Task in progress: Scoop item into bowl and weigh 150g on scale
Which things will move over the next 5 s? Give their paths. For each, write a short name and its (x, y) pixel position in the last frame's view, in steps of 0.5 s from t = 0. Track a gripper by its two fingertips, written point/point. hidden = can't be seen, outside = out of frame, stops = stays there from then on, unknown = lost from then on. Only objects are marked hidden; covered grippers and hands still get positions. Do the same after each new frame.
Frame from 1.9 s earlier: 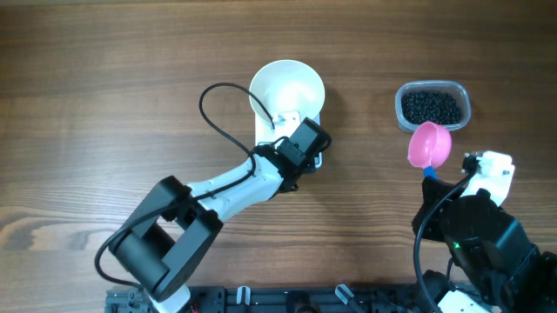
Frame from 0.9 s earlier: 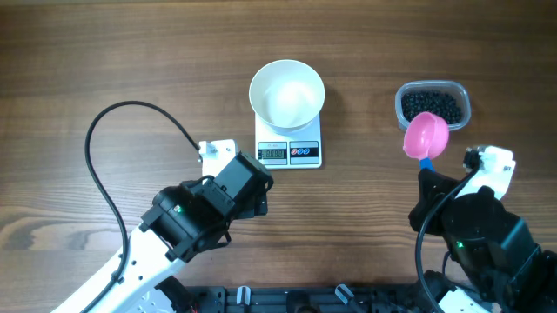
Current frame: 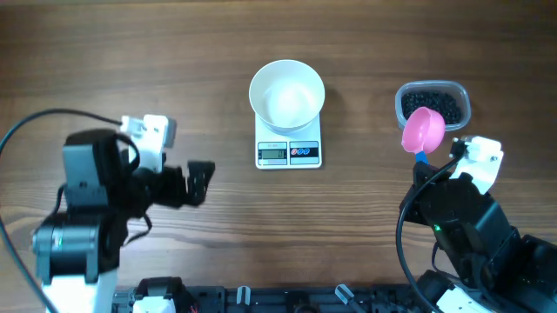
pink scoop with blue handle: (423, 136) (422, 136) (418, 143) (411, 145) (406, 147) (406, 147) (406, 147) (409, 161) (413, 178) (383, 157) (403, 123)
robot's left gripper: (168, 158)/(213, 169) (178, 174)/(220, 198) (191, 171)/(227, 207) (192, 173)/(227, 209) (192, 161)/(223, 196) (189, 154)/(220, 193) (189, 154)/(220, 193) (189, 154)/(220, 193) (189, 154)/(220, 193) (198, 156)/(226, 197) (198, 156)/(226, 197)
robot's right gripper: (418, 165)/(420, 166) (418, 166)/(419, 166) (414, 172)/(415, 172) (408, 176)/(409, 176) (408, 176)/(409, 176) (407, 176)/(409, 176) (407, 176)/(408, 176) (399, 185)/(400, 185) (420, 209)/(422, 209) (381, 181)/(382, 181) (398, 150)/(399, 150)

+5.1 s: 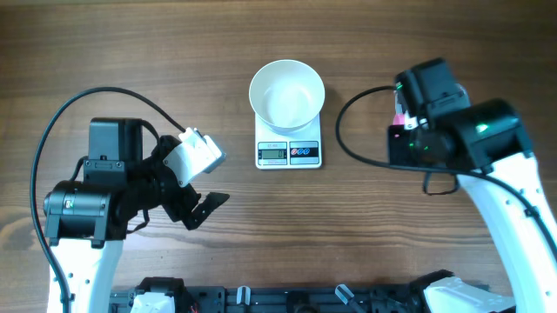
pink scoop with blue handle: (410, 116) (418, 97) (428, 84) (435, 82) (436, 87) (438, 87) (439, 86) (439, 89) (436, 99) (433, 105) (433, 109)
robot's right gripper: (408, 149)/(409, 148) (419, 116)/(420, 115) (431, 103)/(432, 103) (440, 101)/(441, 101) (443, 105)/(445, 105) (445, 110)/(446, 109) (448, 104)/(450, 104) (447, 106)/(449, 106) (434, 119)/(435, 119) (434, 121)/(435, 121) (434, 124)/(435, 124)

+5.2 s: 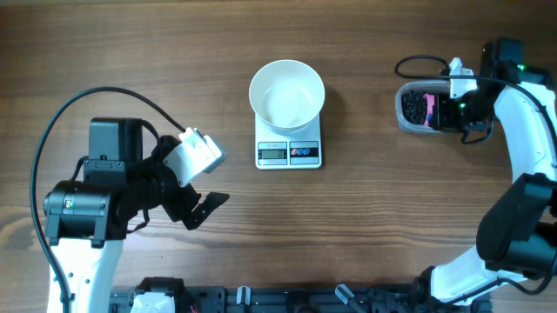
pink scoop with blue handle: (433, 111) (434, 111) (435, 112) (434, 112) (435, 112) (437, 113) (441, 112) (444, 111) (444, 108) (426, 94) (389, 83)
robot's right gripper: (431, 124)/(432, 124) (436, 124)/(437, 124) (437, 127)/(438, 127) (434, 124)/(434, 125) (435, 127)/(436, 128) (439, 126)/(440, 127) (450, 127)/(450, 127) (453, 127)/(454, 128) (454, 123)/(455, 124) (442, 113)/(442, 114) (402, 104)/(402, 105)

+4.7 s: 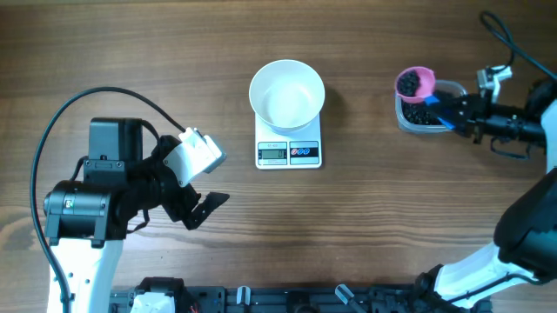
pink scoop with blue handle: (419, 89) (369, 80) (316, 80) (305, 84) (301, 86) (301, 85) (307, 82) stops
robot's right gripper: (429, 108)/(429, 109) (382, 100)/(383, 101) (333, 100)/(333, 100) (321, 103)/(322, 103) (315, 103)/(316, 103) (316, 104)/(316, 104) (320, 100)/(320, 99) stops

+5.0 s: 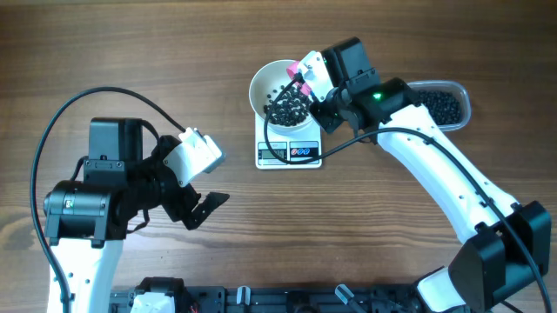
pink scoop with blue handle: (305, 80) (310, 76) (362, 71) (419, 91) (438, 94) (445, 94) (445, 94) (445, 96) (442, 99) (437, 103) (433, 104)
robot's right gripper: (319, 101)/(320, 100) (325, 96)/(326, 95) (378, 98)/(379, 97) (425, 120)/(426, 119) (442, 120)/(443, 119) (442, 124)/(443, 124) (453, 114)/(455, 113) (455, 115)/(456, 115) (456, 117)/(457, 117) (441, 120)/(442, 120) (431, 123)/(432, 123)

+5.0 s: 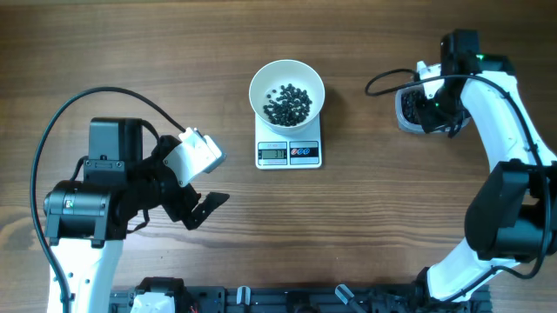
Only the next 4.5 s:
pink scoop with blue handle: (433, 104) (433, 108) (432, 111) (430, 111) (430, 111) (431, 107) (442, 108) (450, 109) (435, 100) (416, 89)
robot's right gripper: (431, 123)/(432, 123) (427, 125)/(428, 124) (434, 130)/(435, 130) (421, 132)/(422, 132) (426, 134)/(426, 134) (425, 127)/(426, 128) (437, 130)/(438, 130) (445, 129)/(445, 130) (445, 125)/(445, 125) (426, 111)/(426, 112)

